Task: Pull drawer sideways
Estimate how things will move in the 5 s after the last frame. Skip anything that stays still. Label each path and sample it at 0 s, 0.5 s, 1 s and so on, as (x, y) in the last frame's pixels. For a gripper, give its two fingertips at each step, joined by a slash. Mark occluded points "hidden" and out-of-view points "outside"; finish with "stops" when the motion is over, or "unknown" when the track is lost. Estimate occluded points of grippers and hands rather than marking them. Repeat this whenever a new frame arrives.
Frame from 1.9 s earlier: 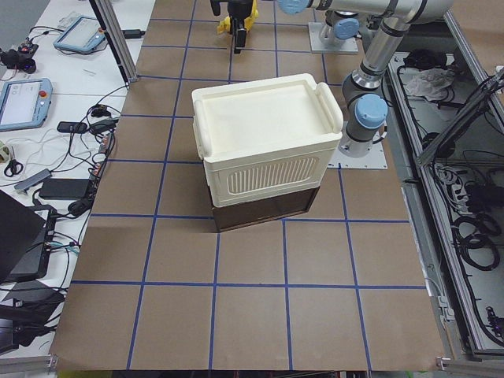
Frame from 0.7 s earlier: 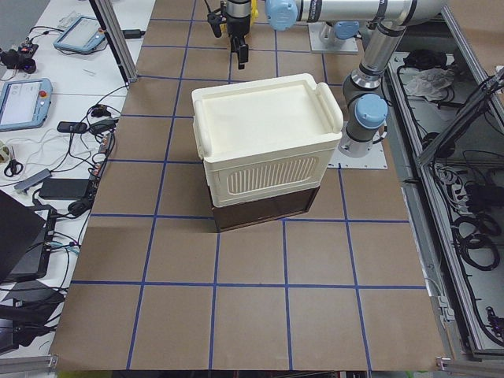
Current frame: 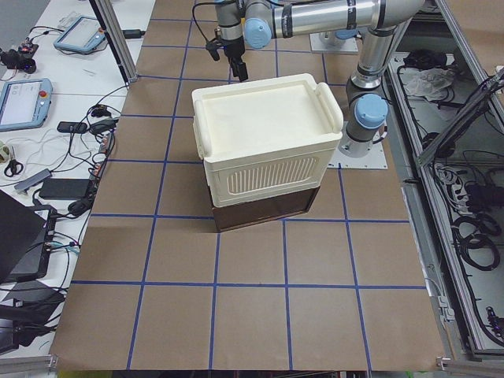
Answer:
black robot gripper: (243, 82)/(246, 77) (242, 97)/(245, 92) (242, 113)/(245, 107) (242, 129)/(245, 122) stops

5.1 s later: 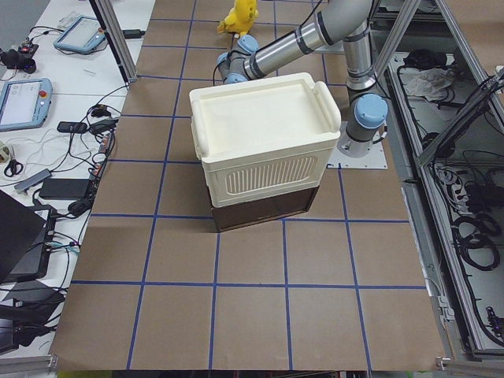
black robot gripper: (240, 129)/(243, 125) (241, 126)/(244, 122) (242, 124)/(245, 120) (243, 121)/(246, 117) (244, 120)/(246, 116) (244, 119)/(247, 115) stops

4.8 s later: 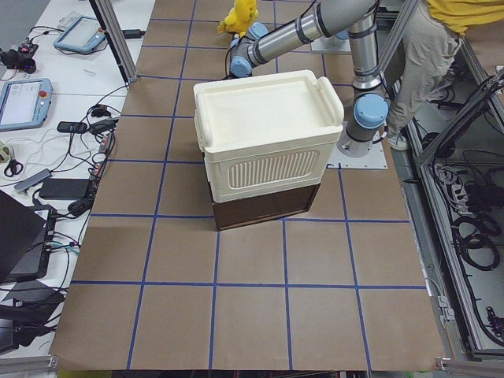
black robot gripper: (245, 116)/(247, 112) (245, 116)/(247, 112) (245, 116)/(247, 112) (245, 117)/(247, 113) (245, 117)/(247, 113) (245, 116)/(247, 112) (243, 114)/(247, 108) (239, 102)/(242, 95) (244, 78)/(247, 72) (248, 64)/(251, 58) (252, 51)/(254, 44)

